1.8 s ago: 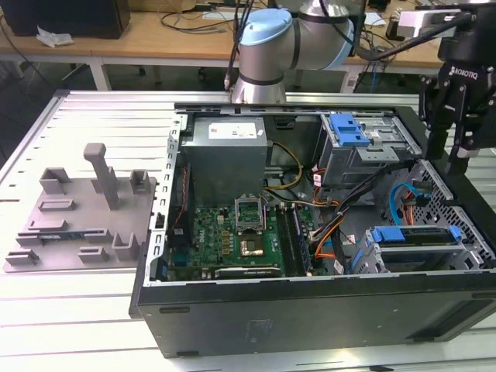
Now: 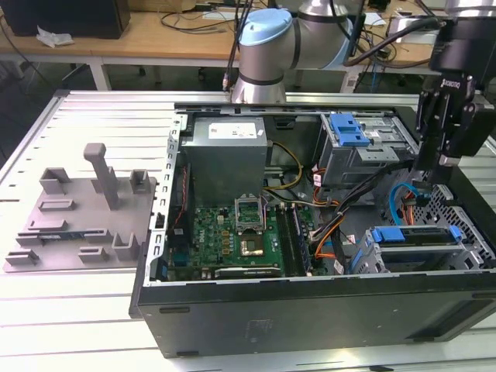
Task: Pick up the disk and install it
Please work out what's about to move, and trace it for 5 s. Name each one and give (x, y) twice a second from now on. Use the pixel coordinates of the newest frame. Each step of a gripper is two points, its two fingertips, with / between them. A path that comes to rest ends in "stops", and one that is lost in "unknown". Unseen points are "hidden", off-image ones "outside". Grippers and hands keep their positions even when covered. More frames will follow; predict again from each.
gripper: (425, 169)/(439, 181) (421, 167)/(434, 178) (421, 168)/(435, 178) (424, 173)/(437, 182) (425, 175)/(435, 182) (425, 176)/(434, 181) (424, 177)/(432, 183) stops

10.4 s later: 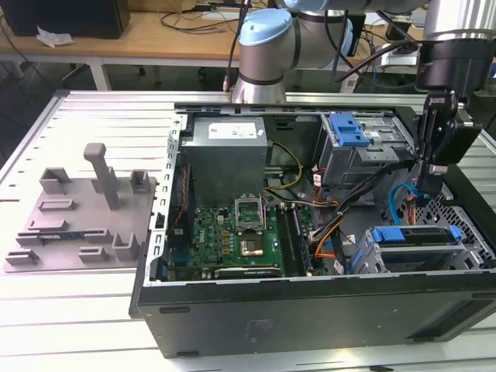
black SATA power connector: (427, 190) (429, 191) (432, 195) (436, 198) (436, 200) (436, 202) (436, 204) stops
gripper: (429, 188)/(431, 189) (431, 190)/(433, 191) (436, 189)/(438, 191) (440, 194)/(442, 195) (440, 196)/(442, 198) (441, 197)/(443, 199) (442, 200)/(444, 202) stops

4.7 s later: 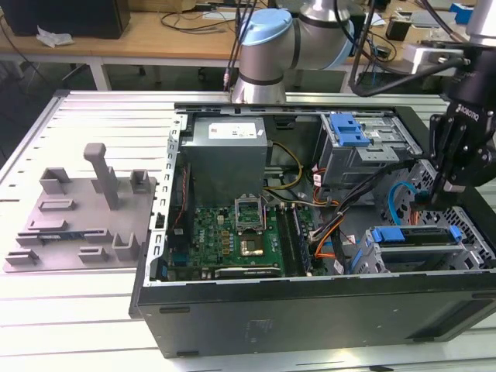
black SATA power connector: (433, 205) (434, 207) (435, 210) (436, 212) (437, 214) (437, 215) (437, 215) (439, 218) stops
gripper: (440, 200)/(442, 203) (439, 201)/(441, 204) (439, 203)/(442, 207) (441, 206)/(444, 210) (443, 209)/(445, 213) stops

